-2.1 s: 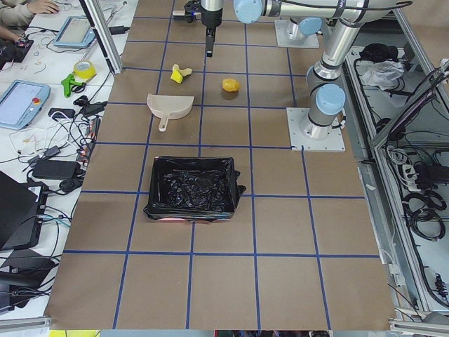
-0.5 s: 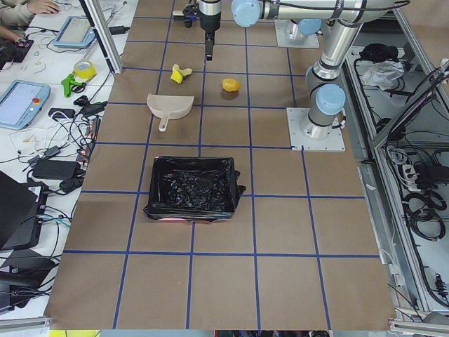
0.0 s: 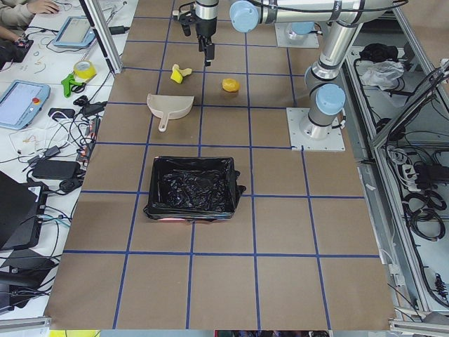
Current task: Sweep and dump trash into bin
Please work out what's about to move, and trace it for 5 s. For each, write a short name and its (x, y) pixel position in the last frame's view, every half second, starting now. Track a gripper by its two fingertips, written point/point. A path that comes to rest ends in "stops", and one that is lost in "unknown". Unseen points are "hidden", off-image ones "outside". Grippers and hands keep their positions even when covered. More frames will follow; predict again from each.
beige hand brush with black bristles: (192, 15) (192, 15) (192, 15) (192, 14) (192, 14) (191, 14) (191, 17) (190, 20) (191, 28) (194, 44) (196, 57)
robot's left gripper: (207, 66)/(201, 52) (211, 70)/(195, 61) (197, 76)/(178, 69) (185, 88)/(166, 83) (180, 103)/(161, 100) (179, 112)/(160, 110) (178, 119)/(159, 117) (175, 122)/(157, 120) (173, 124)/(159, 123) (168, 123)/(161, 122) (167, 125)/(160, 125)
robot's right gripper: outside (201, 2)/outside (205, 9)/(204, 1) (210, 15)/(209, 8) (210, 15)/(210, 8) (210, 15)/(209, 9) (209, 13)/(209, 11) (209, 13)/(208, 10) (211, 25)/(211, 22) (213, 44)/(213, 41) (212, 57)/(212, 53)

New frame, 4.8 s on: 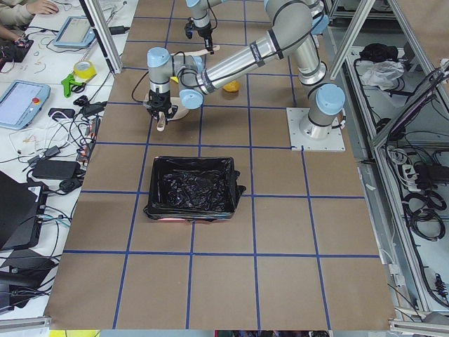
beige dustpan: (168, 108) (169, 108) (169, 108) (170, 107) (170, 107) (170, 107) (170, 106) (172, 105) (178, 105) (192, 105) (207, 106)
beige hand brush with black bristles: (196, 55) (196, 60) (192, 67) (188, 74) (186, 81) (185, 86) (186, 85) (197, 65) (209, 51) (226, 53) (242, 54)
yellow and green sponge: (177, 77) (177, 77) (175, 82) (174, 88) (173, 91) hidden hidden hidden hidden hidden hidden
pale yellow curved food piece: hidden hidden hidden hidden hidden hidden (177, 104) (179, 103) (184, 102) (197, 103) (210, 104)
robot's left gripper: (166, 124)/(160, 123) (167, 125)/(161, 124) (168, 122)/(162, 121) (168, 123)/(161, 122) (168, 123)/(161, 122) (168, 122)/(161, 122) (168, 122)/(161, 121) (168, 120)/(161, 119) (176, 121)/(169, 120) (191, 122)/(184, 121) (205, 121)/(199, 120)
robot's right gripper: (212, 53)/(212, 50) (212, 58)/(212, 55) (213, 62)/(213, 59) (209, 73)/(210, 70) (208, 84)/(208, 81) (206, 91)/(207, 88) (206, 85)/(206, 82) (209, 63)/(209, 59) (229, 46)/(229, 42) (246, 46)/(246, 42) (256, 52)/(256, 48)

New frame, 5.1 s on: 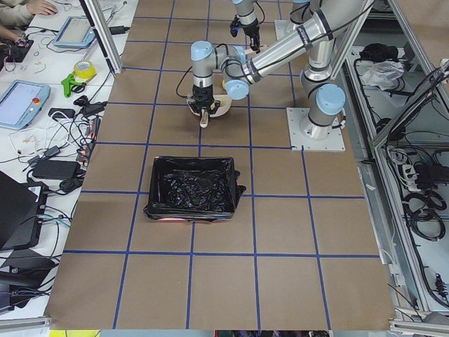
beige dustpan: (209, 106) (217, 106) (217, 107) (216, 108) (215, 108) (214, 108) (214, 108) (213, 107) (211, 105) (208, 99) (205, 92)
beige hand brush with black bristles: (245, 55) (249, 64) (245, 68) (241, 72) (235, 76) (228, 81) (224, 85) (220, 89) (215, 85) (208, 65) (201, 46)
pale yellow curved food piece: (213, 105) (219, 105) (219, 106) (219, 107) (218, 107) (217, 107) (216, 107) (216, 107) (214, 106) (211, 99) (207, 93)
orange-yellow potato-shaped lump: (231, 85) (231, 85) (231, 85) (230, 85) (229, 86) (227, 90) (225, 93) (224, 97) (223, 99) (220, 92) (216, 85)
robot's left gripper: (208, 121)/(201, 120) (217, 120)/(210, 120) (217, 122)/(211, 122) (217, 123)/(210, 123) (217, 123)/(210, 123) (216, 122)/(209, 122) (216, 122)/(209, 122) (215, 122)/(209, 122) (213, 121)/(206, 121) (213, 120)/(206, 120) (206, 106)/(199, 106)
robot's right gripper: (258, 53)/(258, 50) (268, 61)/(269, 58) (272, 65)/(272, 61) (270, 71)/(271, 67) (265, 78)/(266, 74) (258, 85)/(259, 82) (250, 91)/(251, 88) (243, 95)/(244, 92) (239, 92)/(240, 88) (230, 67)/(231, 64) (218, 37)/(219, 34)

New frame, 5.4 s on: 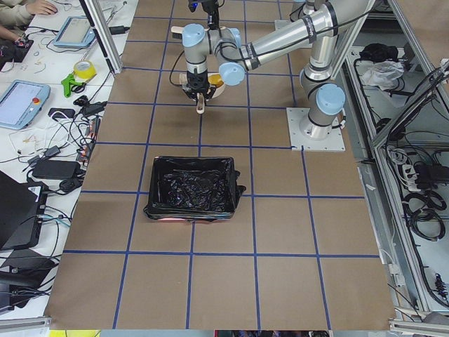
beige dustpan: (202, 88) (202, 107) (202, 126) (202, 145) (199, 162) (197, 179) (195, 194) (191, 198) (185, 200) (180, 199) (174, 195)
beige hand brush with black bristles: (196, 32) (193, 23) (190, 15) (188, 9) (190, 10) (193, 12) stops
pale yellow curved food piece: (205, 89) (205, 109) (204, 129) (202, 148) (195, 165) (188, 182) (182, 195) (183, 195) (190, 192) stops
orange-yellow potato-shaped lump: (214, 80) (215, 100) (216, 121) (215, 140) (211, 157) (207, 174) (207, 186) (217, 182) (211, 189) (208, 192) (207, 191)
robot's left gripper: (198, 102)/(191, 102) (192, 121)/(184, 120) (196, 149)/(188, 148) (198, 174)/(189, 172) (192, 194)/(183, 191) (179, 209)/(170, 206) (174, 215)/(165, 211) (170, 218)/(162, 213) (164, 219)/(155, 214) (154, 207)/(146, 201) (148, 197)/(141, 190)
robot's right gripper: (213, 22)/(214, 19) (208, 9)/(208, 6) (206, 4)/(206, 1) (207, 8)/(207, 6) (211, 10)/(211, 8) (212, 11)/(212, 8) (213, 12)/(213, 9) (211, 13)/(211, 9) (210, 13)/(210, 5) outside outside

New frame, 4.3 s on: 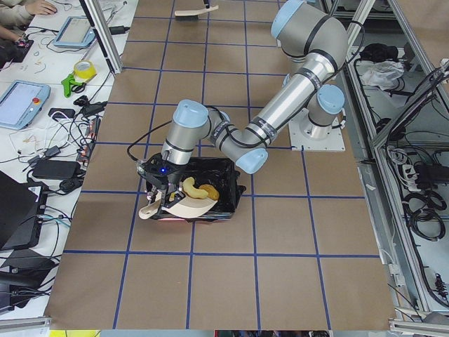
beige dustpan: (182, 201) (177, 197) (171, 193) (166, 189) (162, 185) (160, 181) (158, 179) (155, 174) (156, 172) (157, 169) (157, 167)
yellow and green sponge: (173, 195) (170, 189) (167, 183) (165, 178) (164, 176) (163, 175) (162, 176) hidden hidden hidden hidden
pale yellow curved food piece: (194, 190) (192, 192) (190, 195) (188, 197) stops
robot's left gripper: (159, 214)/(151, 209) (150, 200)/(143, 194) (144, 192)/(137, 185) (137, 182)/(132, 175) (134, 175)/(129, 168) (129, 166)/(125, 160) (129, 161)/(125, 156) (128, 151)/(124, 146) (130, 143)/(126, 139) (132, 142)/(129, 139) (133, 138)/(130, 135)
robot's right gripper: (208, 9)/(208, 1) outside outside outside outside stops

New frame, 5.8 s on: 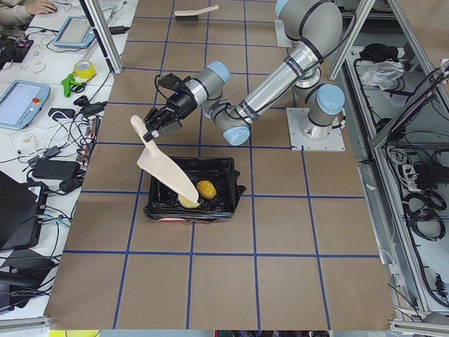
beige dustpan: (165, 166) (166, 162) (168, 159) (169, 158) (171, 157) (169, 154) (167, 144) (166, 129) (166, 114) (173, 108) (180, 103)
yellow and green sponge: hidden hidden hidden hidden (170, 184) (172, 193) (174, 201) stops
robot's left gripper: (143, 140)/(138, 137) (145, 134)/(140, 131) (144, 129)/(139, 127) (146, 125)/(141, 124) (149, 124)/(144, 123) (150, 122)/(145, 121) (135, 111)/(131, 110) (131, 92)/(129, 90) (143, 90)/(138, 87) (151, 93)/(146, 89) (165, 102)/(159, 98)

